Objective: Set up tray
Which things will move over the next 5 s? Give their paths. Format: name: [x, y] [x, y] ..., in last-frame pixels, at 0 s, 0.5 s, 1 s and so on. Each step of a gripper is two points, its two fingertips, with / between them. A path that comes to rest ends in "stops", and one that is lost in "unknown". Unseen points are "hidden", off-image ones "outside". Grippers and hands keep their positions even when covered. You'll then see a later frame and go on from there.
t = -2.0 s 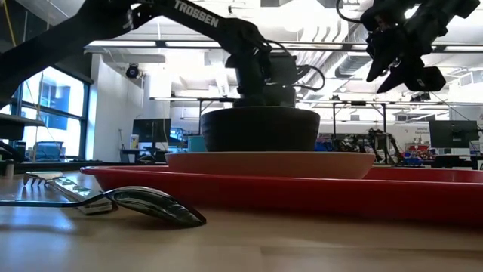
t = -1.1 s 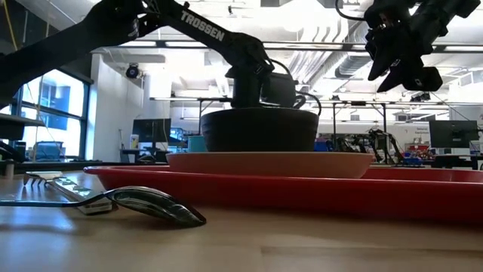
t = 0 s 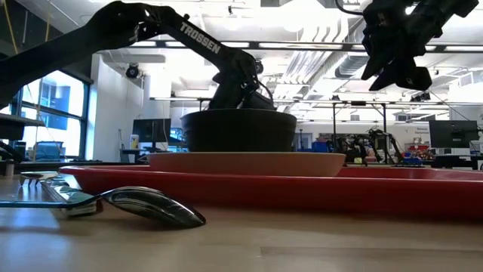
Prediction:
red tray: [291, 190] [285, 190] [285, 190] [285, 190] [285, 190] [285, 190] [285, 190] [283, 190] [270, 195] [253, 199] [255, 190]
pink plate: [245, 165] [239, 165] [239, 165] [239, 165] [239, 165] [239, 165] [239, 165] [238, 165] [232, 167] [224, 168] [218, 165]
black bowl: [239, 137] [232, 137] [232, 137] [232, 137] [232, 137] [232, 137] [232, 137] [231, 137] [227, 133] [221, 129] [215, 134]
metal spoon: [109, 206] [106, 207] [106, 207] [106, 207] [106, 207] [106, 207] [106, 207] [106, 207] [101, 221] [95, 239] [95, 236]
metal knife: [69, 196] [57, 196] [57, 196] [57, 196] [57, 196] [57, 196] [57, 196] [53, 196] [48, 195] hidden [6, 187]
metal fork: [40, 178] [35, 178] [35, 178] [35, 178] [35, 178] [35, 178] [35, 178] [33, 178] [29, 178] hidden hidden
robot's left gripper: [192, 170]/[192, 170] [185, 171]/[185, 171] [187, 164]/[188, 163] [196, 137]/[197, 136] [226, 83]/[228, 80] [251, 9]/[251, 5] outside outside outside stops
robot's right gripper: [364, 80]/[370, 90] [342, 85]/[349, 93] [364, 121]/[373, 127] [408, 138]/[419, 142] [440, 128]/[457, 133] [465, 140]/outside outside outside [468, 187]/[475, 188] [458, 187]/[466, 187] [441, 185]/[450, 186]

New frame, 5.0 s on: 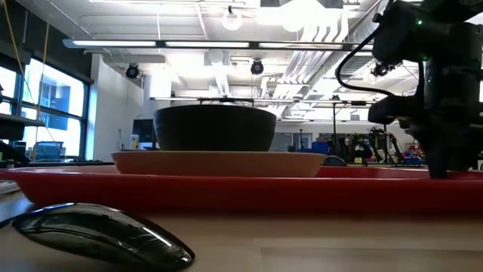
robot's left gripper: outside outside outside [202, 26]/[204, 23] [198, 50]/[200, 48] [206, 105]/[208, 104] [206, 115]/[215, 113] [198, 134]/[201, 133] [196, 137]/[199, 137] [198, 125]/[202, 125] [196, 124]/[199, 123]
robot's right gripper: [441, 185]/[450, 186] [438, 185]/[449, 186] [431, 181]/[464, 184] [398, 137]/[427, 148] [337, 98]/[348, 106] [320, 84]/[328, 92] [332, 90]/[340, 97] [330, 89]/[339, 97] [330, 89]/[339, 96] [317, 104]/[327, 113] [303, 141]/[314, 150]

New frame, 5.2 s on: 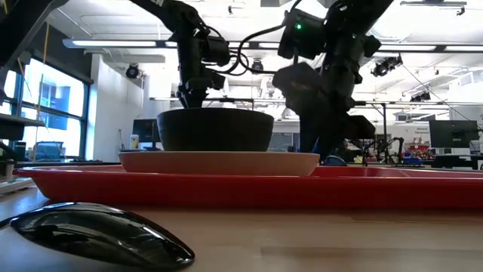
pink plate: [219, 165] [231, 165] [241, 165] [251, 165] stops
black bowl: [216, 136] [226, 136] [235, 136] [244, 135] stops
robot's left gripper: [194, 124]/[197, 123] [191, 124]/[194, 124] [193, 124]/[195, 124] [195, 124]/[198, 123] [200, 127]/[201, 126] [203, 134]/[203, 133] [205, 140]/[204, 140] [200, 145]/[199, 146] [201, 139]/[201, 139] [205, 137]/[203, 136] [201, 122]/[201, 119]
robot's right gripper: [304, 153]/[316, 160] [317, 163]/[329, 169] [333, 157]/[343, 166] [350, 151]/[359, 160] [336, 103]/[344, 111] [349, 101]/[357, 106] [349, 101]/[357, 107] [349, 102]/[358, 107] [348, 103]/[356, 107] [343, 103]/[352, 106] [344, 104]/[352, 106]

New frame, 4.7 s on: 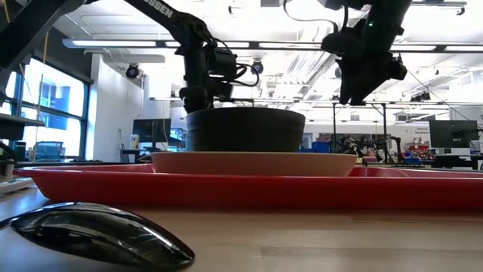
teal cup: [202, 150] [202, 150] [202, 150] [202, 150] [202, 150] [202, 150] [200, 147] [192, 133] [183, 122] [182, 126] [176, 144]
robot's left gripper: [203, 137]/[201, 135] [199, 118]/[199, 114] [206, 118]/[203, 115] [194, 138]/[189, 137] [199, 136]/[196, 136] [203, 135]/[201, 137] [199, 145]/[198, 146] [192, 119]/[191, 119] [192, 102]/[193, 101] [187, 115]/[187, 115] [179, 138]/[179, 138]

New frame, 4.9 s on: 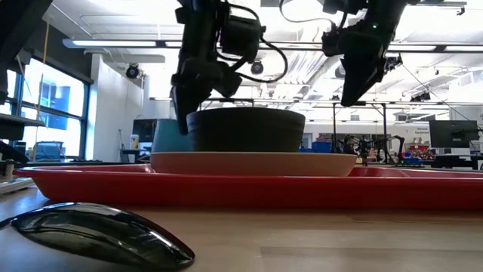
robot's left gripper: [183, 135]/[184, 134] [184, 141]/[185, 140] [174, 141]/[176, 138] [187, 114]/[190, 110] [226, 68]/[231, 63] [239, 30]/[244, 25] [227, 25]/[231, 20] outside outside outside outside
robot's right gripper: [345, 105]/[347, 107] [343, 105]/[346, 107] [343, 105]/[347, 107] [334, 102]/[339, 104] [320, 97]/[327, 104] [325, 104]/[333, 110] [331, 116]/[343, 121] [345, 160]/[351, 160] [355, 179]/[357, 176] [346, 179]/[347, 178] [345, 154]/[345, 154]

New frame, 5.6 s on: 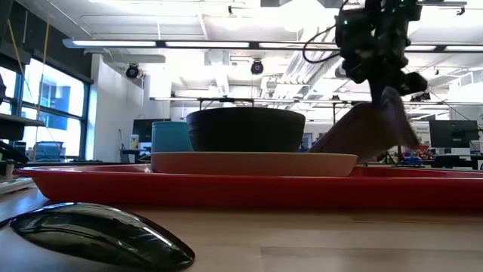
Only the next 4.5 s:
gray cloth napkin: [365, 131] [378, 144] [387, 155] [382, 162] [381, 164] [383, 165] [388, 167] [394, 171] [400, 174] [400, 174]
robot's right gripper: [378, 108]/[378, 108] [389, 108]/[389, 108] [365, 134]/[376, 141] [356, 118]/[373, 125] [345, 157]/[355, 159] [353, 180]/[363, 178] [373, 179]/[380, 176] [379, 167]/[388, 166] [347, 138]/[357, 141] [315, 163]/[325, 165]

